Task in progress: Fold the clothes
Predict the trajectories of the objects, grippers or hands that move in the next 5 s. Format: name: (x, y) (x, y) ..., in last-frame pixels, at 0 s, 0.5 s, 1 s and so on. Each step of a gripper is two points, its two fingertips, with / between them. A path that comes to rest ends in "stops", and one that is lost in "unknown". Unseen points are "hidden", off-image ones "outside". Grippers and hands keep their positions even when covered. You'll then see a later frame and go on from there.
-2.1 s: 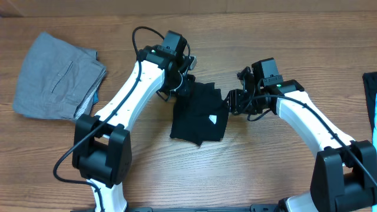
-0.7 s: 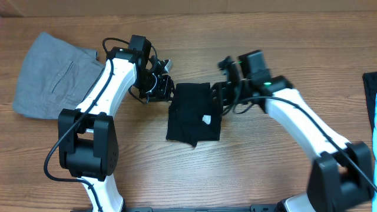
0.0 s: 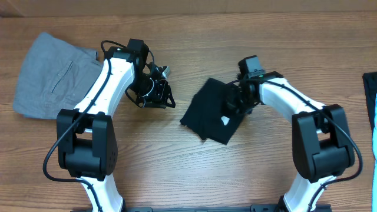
black garment with white tag: (214, 111) (217, 113) stops
robot's left gripper: (166, 106)/(174, 105) (189, 111)/(195, 111) (202, 110)/(203, 110) (200, 97)/(200, 97) (158, 89)/(170, 85) (153, 90)/(166, 86) (154, 93)/(172, 90) (170, 105)/(186, 103) (171, 107)/(188, 105) (176, 117)/(194, 111) (196, 122)/(213, 115)
robot's right gripper: (227, 108)/(227, 108) (240, 87)/(240, 87) (237, 96)/(237, 96) (242, 120)/(242, 120) (231, 110)/(231, 110) (200, 104)/(200, 104) (227, 114)/(228, 114) (224, 86)/(224, 86) (217, 115)/(217, 115) stops

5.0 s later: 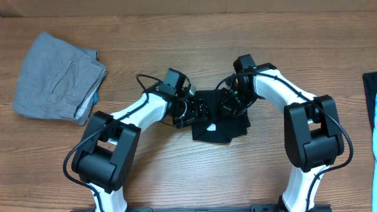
black garment with white tag: (217, 115) (220, 115) (204, 104) (157, 78) (77, 47) (57, 82) (50, 60) (47, 60) (47, 74) (48, 77) (49, 77)
robot's left gripper: (195, 122)/(212, 115) (203, 119)/(209, 116) (192, 115)/(193, 114) (159, 69)/(160, 68) (55, 59)/(57, 58) (49, 90)/(51, 89) (39, 54)/(41, 53) (49, 88)/(57, 80) (14, 95)/(30, 79) (31, 65)/(31, 65) (57, 96)/(60, 94)
robot's right gripper: (217, 116)/(217, 116) (218, 117)/(218, 117) (236, 109)/(236, 109) (244, 96)/(244, 96) (244, 96)/(244, 97) (244, 99)/(244, 99) stops

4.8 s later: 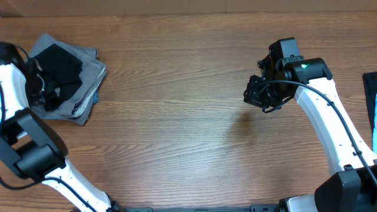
robot's left gripper: (56, 96)/(57, 96) (48, 75)/(58, 69) (44, 106)/(89, 101) (45, 99)/(88, 94) (47, 97)/(89, 92) (47, 97)/(89, 92) (47, 97)/(89, 91) (47, 97)/(89, 91) (47, 97)/(89, 92) (77, 74)/(119, 82) (102, 119)/(137, 127)
robot's right gripper: (245, 102)/(245, 102) (248, 85)/(248, 85) (260, 87)/(292, 83) (265, 96)/(298, 91) (280, 81)/(323, 66) (264, 131)/(297, 121) (256, 129)/(286, 120) stops

